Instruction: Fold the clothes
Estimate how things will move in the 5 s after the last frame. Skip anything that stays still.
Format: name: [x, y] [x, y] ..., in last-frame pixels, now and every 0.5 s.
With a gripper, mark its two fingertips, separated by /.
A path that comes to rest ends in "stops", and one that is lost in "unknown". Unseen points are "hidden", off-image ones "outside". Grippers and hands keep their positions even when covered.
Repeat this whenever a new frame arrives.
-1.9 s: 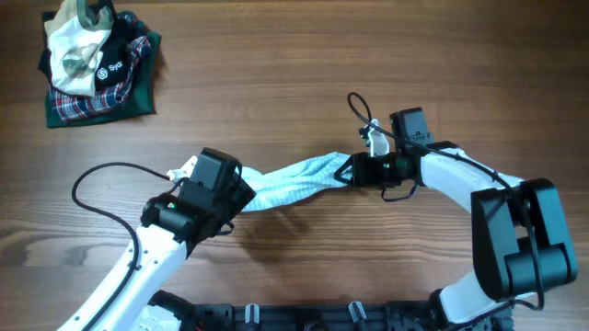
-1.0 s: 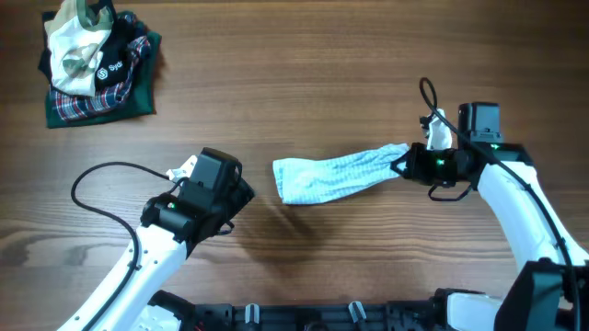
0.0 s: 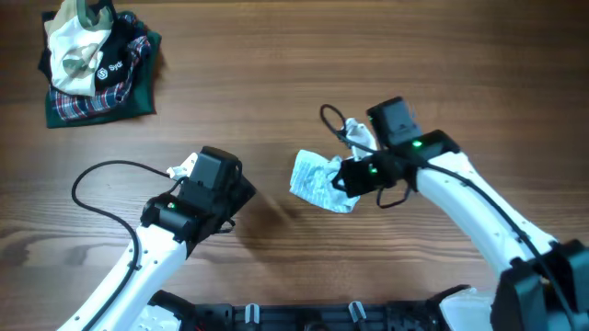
light blue striped garment: [327, 182] [327, 182] [327, 182] [327, 182] [327, 182] [314, 184] [282, 188] stops
robot's left gripper: [222, 208]/[246, 184] [222, 208]/[246, 184] [221, 208]/[246, 183] [233, 185]/[264, 173] [233, 182]/[233, 182] [222, 188]/[222, 188] [220, 196]/[220, 195] [218, 200]/[218, 200] [204, 195]/[204, 195] [189, 192]/[189, 192] [189, 195]/[189, 195]
robot's right gripper: [334, 184]/[334, 184] [294, 175]/[324, 170] [349, 150]/[384, 157] [355, 162]/[391, 175] [369, 164]/[370, 164] [358, 176]/[358, 177] [290, 194]/[290, 194] [319, 174]/[319, 174] [288, 178]/[288, 178] [274, 196]/[274, 196] [263, 159]/[263, 159]

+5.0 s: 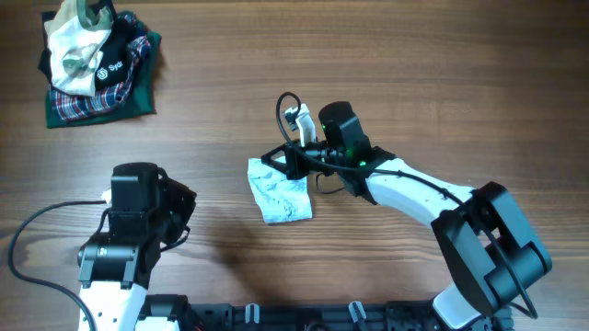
light blue striped garment: [281, 188] [281, 188] [281, 188] [281, 188] [281, 188] [281, 188] [270, 185] [252, 180] stops
robot's left gripper: [189, 195]/[189, 195] [189, 198]/[189, 198] [210, 204]/[210, 204] [278, 233]/[291, 220] [293, 221]/[302, 211] [283, 223]/[294, 209] [277, 213]/[283, 205] [228, 202]/[237, 190] [241, 217]/[258, 196] [237, 209]/[266, 180] [180, 187]/[181, 182]
robot's right gripper: [263, 159]/[263, 159] [266, 175]/[266, 175] [307, 116]/[320, 115] [353, 117]/[379, 125] [366, 116]/[394, 127] [366, 117]/[394, 128] [366, 121]/[394, 129] [365, 123]/[395, 131] [369, 121]/[401, 127] [371, 124]/[403, 131] [313, 158]/[313, 158]

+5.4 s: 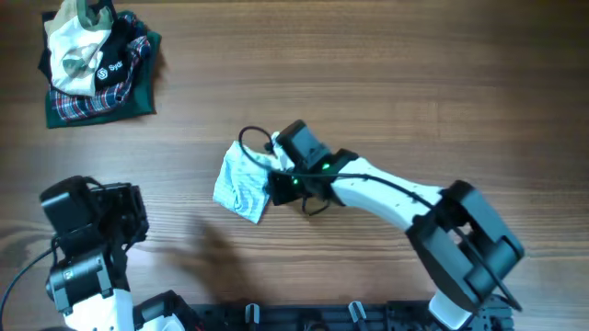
light blue striped garment: [249, 180] [247, 181] [241, 165] [241, 165] [241, 165] [241, 165] [241, 165] [241, 165] [259, 150] [224, 110] [170, 47]
robot's left gripper: [138, 191]/[137, 189] [115, 200]/[113, 196] [130, 215]/[127, 209] [148, 205]/[150, 188] [197, 145]/[231, 139] [196, 164]/[233, 155] [196, 167]/[232, 158] [204, 180]/[233, 160] [238, 171]/[242, 169] [219, 118]/[220, 118] [175, 47]/[176, 46]
robot's right gripper: [268, 191]/[268, 191] [249, 213]/[249, 213] [229, 158]/[229, 158] [293, 110]/[327, 109] [319, 134]/[355, 130] [334, 133]/[369, 135] [335, 139]/[370, 141] [335, 139]/[370, 141] [335, 137]/[370, 139] [333, 174]/[366, 177] [300, 184]/[333, 181]

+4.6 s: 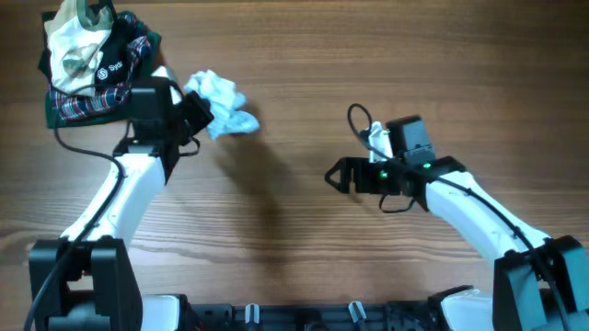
light blue striped garment: [219, 105] [161, 43] [88, 22] [59, 16] [75, 16] [80, 22] [78, 25] stops
robot's left gripper: [208, 106]/[208, 105] [173, 44]/[174, 43] [75, 2]/[75, 1] outside [71, 8]/[71, 7] [67, 50]/[68, 32] [33, 25]/outside outside [74, 13]/[74, 13] outside [51, 144]/[77, 122]
robot's right gripper: [326, 178]/[358, 180] [300, 183]/[333, 181] [301, 185]/[333, 183] [303, 189]/[336, 188] [302, 184]/[335, 182] [302, 181]/[335, 180] [300, 180]/[332, 180] [300, 181]/[332, 181] [300, 181]/[332, 181] [299, 181]/[331, 180] [301, 168]/[331, 143]

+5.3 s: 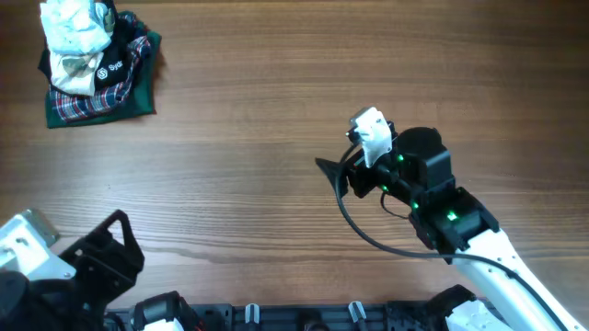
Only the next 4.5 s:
robot's left gripper: [86, 233]/[120, 207] [153, 216]/[188, 192] [139, 171]/[196, 187] [155, 163]/[209, 177] [162, 172]/[209, 177] stops
robot's right gripper: [318, 160]/[354, 130] [314, 173]/[347, 149] [314, 174]/[347, 150] [314, 174]/[347, 150] [314, 174]/[347, 150] [314, 174]/[347, 151] [396, 107]/[448, 93] [427, 157]/[479, 155] [416, 171]/[469, 164] [416, 171]/[469, 164]

